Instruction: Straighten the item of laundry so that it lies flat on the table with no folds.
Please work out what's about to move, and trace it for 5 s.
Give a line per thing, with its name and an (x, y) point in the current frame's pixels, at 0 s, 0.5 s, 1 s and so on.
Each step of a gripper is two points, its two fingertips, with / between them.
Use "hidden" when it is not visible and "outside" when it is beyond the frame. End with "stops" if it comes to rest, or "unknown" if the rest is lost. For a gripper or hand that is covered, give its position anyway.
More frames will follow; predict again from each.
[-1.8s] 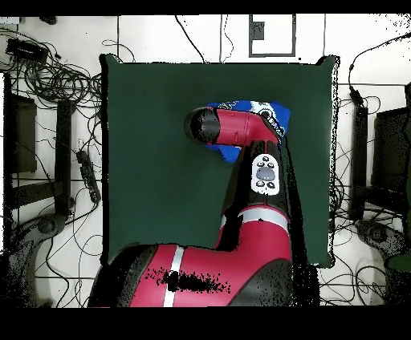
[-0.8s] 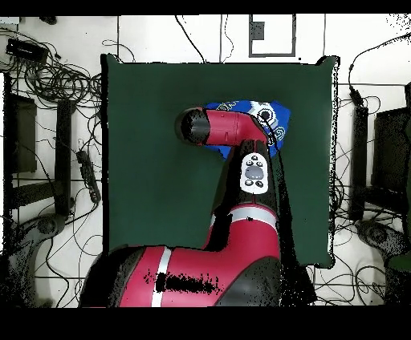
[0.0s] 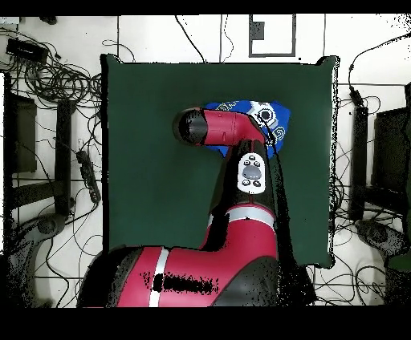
gripper: (203, 115)/(215, 119) (203, 115)/(214, 119) (209, 117)/(209, 117) (209, 117)/(209, 117) (203, 114)/(215, 118) (205, 113)/(216, 117) (205, 110)/(217, 114) (205, 110)/(217, 114) (210, 111)/(210, 111) stops

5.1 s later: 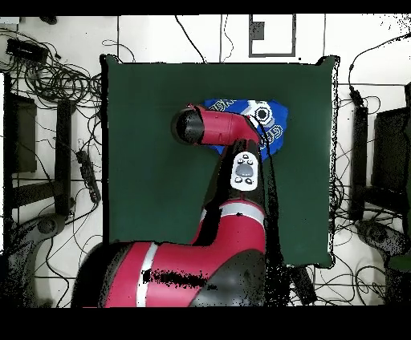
blue printed T-shirt: (244, 128) (226, 129) (212, 130) (208, 130) (200, 131) (189, 132) stops
gripper: (208, 112)/(208, 112) (182, 114)/(182, 114) (164, 119)/(164, 119) (163, 117)/(163, 117) (152, 120)/(152, 120) (141, 124)/(141, 124) (140, 124)/(140, 124) (137, 124)/(137, 124) (134, 118)/(140, 131) (140, 115)/(147, 128) (199, 99)/(205, 113)

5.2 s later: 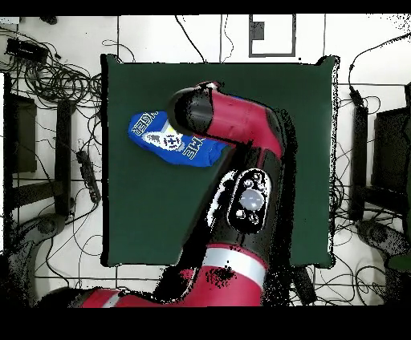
gripper: (222, 94)/(227, 107) (253, 79)/(259, 93) (244, 69)/(252, 82) (232, 68)/(241, 80) (233, 66)/(241, 78) (236, 73)/(243, 84) (234, 85)/(241, 96) (231, 89)/(238, 99) (231, 88)/(239, 99) (226, 88)/(233, 99) (221, 93)/(228, 103)

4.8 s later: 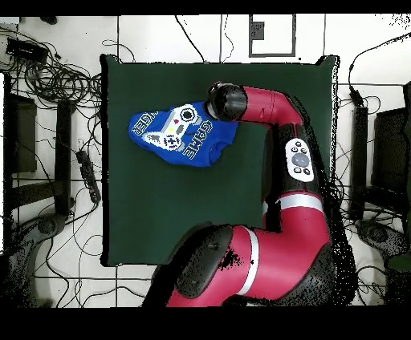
blue printed T-shirt: (187, 133) (187, 133) (187, 133) (187, 133) (188, 132) (198, 112) (209, 95) stops
gripper: (221, 93)/(228, 103) (221, 93)/(228, 103) (225, 98)/(225, 98) (224, 98)/(224, 98) (231, 91)/(231, 91) (243, 62)/(243, 62) (255, 36)/(255, 36) (254, 41)/(262, 44) (250, 41)/(263, 45) (245, 45)/(259, 48) (240, 51)/(255, 53)

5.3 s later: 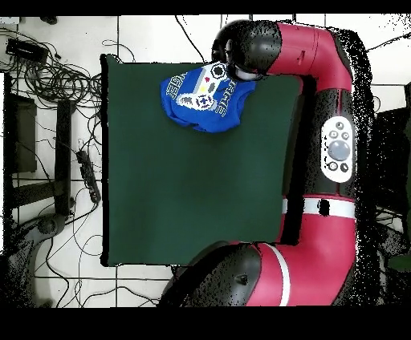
gripper: (237, 54)/(252, 56) (233, 62)/(247, 65) (224, 72)/(238, 75) (213, 84)/(225, 88) (207, 91)/(218, 97) (209, 99)/(221, 105) (212, 110)/(223, 117) (210, 118)/(221, 125) (212, 116)/(223, 122) (221, 115)/(231, 122) (223, 117)/(229, 121)

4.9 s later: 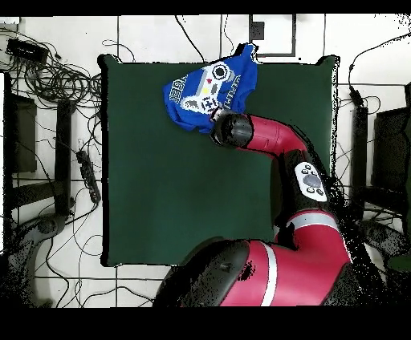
blue printed T-shirt: (213, 94) (215, 96) (214, 96) (216, 98) (229, 108) (255, 123) (269, 133) stops
gripper: (221, 115)/(231, 122) (227, 118)/(227, 118) (227, 118)/(227, 118) (226, 118)/(226, 118) (249, 123)/(249, 123) (294, 143)/(294, 143) (292, 154)/(292, 154) (271, 144)/(280, 154) (261, 135)/(272, 144) (251, 111)/(263, 120) (248, 78)/(262, 88)

